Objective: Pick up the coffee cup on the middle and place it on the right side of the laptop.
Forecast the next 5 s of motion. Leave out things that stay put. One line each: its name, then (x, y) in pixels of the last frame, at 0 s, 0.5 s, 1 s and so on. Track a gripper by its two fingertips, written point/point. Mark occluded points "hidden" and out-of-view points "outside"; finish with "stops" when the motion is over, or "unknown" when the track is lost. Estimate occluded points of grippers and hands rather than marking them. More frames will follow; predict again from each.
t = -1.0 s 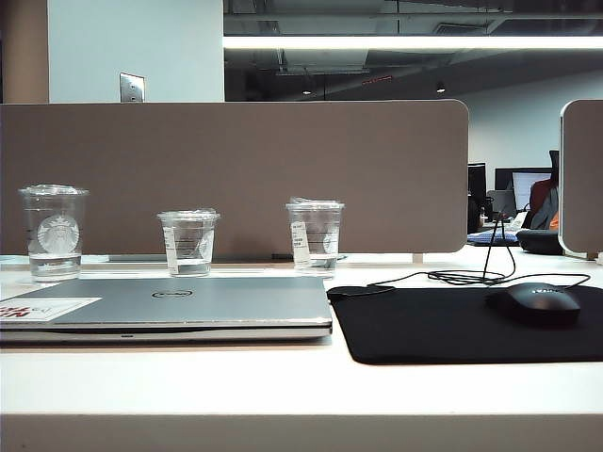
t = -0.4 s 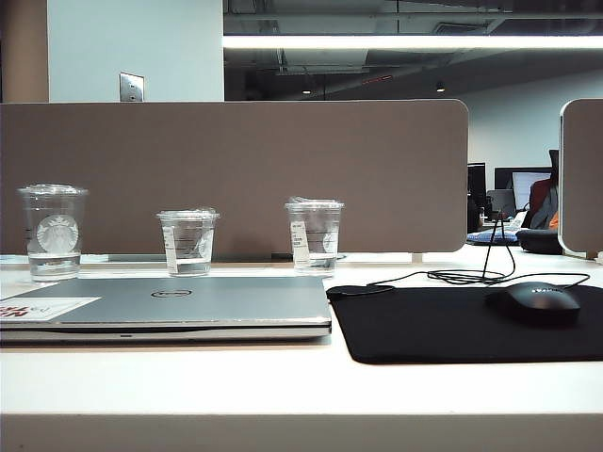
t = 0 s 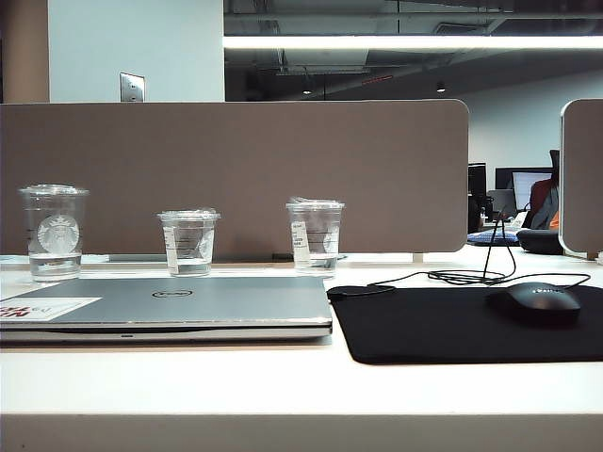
small clear plastic lidded cup: (188, 242) (188, 242) (188, 242) (188, 242) (188, 242) (187, 237) (198, 196) (276, 101) (375, 132) (395, 208) (400, 245)
robot's left gripper: outside (36, 82)/(104, 65) (116, 202)/(171, 195) (155, 235)/(203, 231) (164, 246)/(210, 243) (169, 246)/(207, 243) (180, 201)/(216, 197) (251, 87)/(281, 70) (358, 139)/(401, 114) (371, 221)/(428, 204) (376, 262)/(443, 247)
robot's right gripper: outside outside outside outside (535, 14)/(535, 14) (536, 22)/(536, 22) (535, 22)/(535, 22) outside outside outside outside

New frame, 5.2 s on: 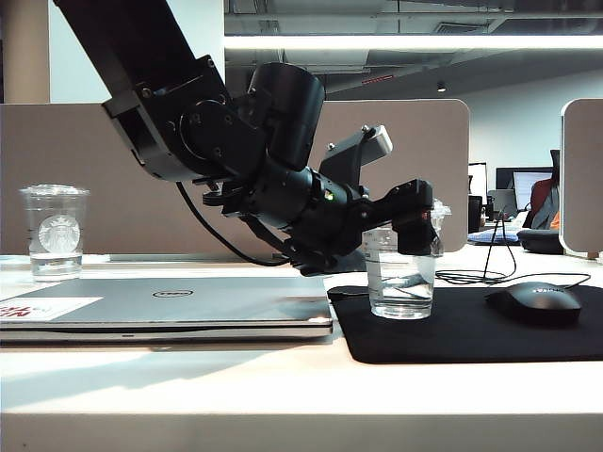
robot's left gripper: (374, 264)/(442, 249) (362, 254)/(432, 236) (262, 201)/(327, 207) (194, 41)/(194, 41) outside outside outside outside outside outside outside

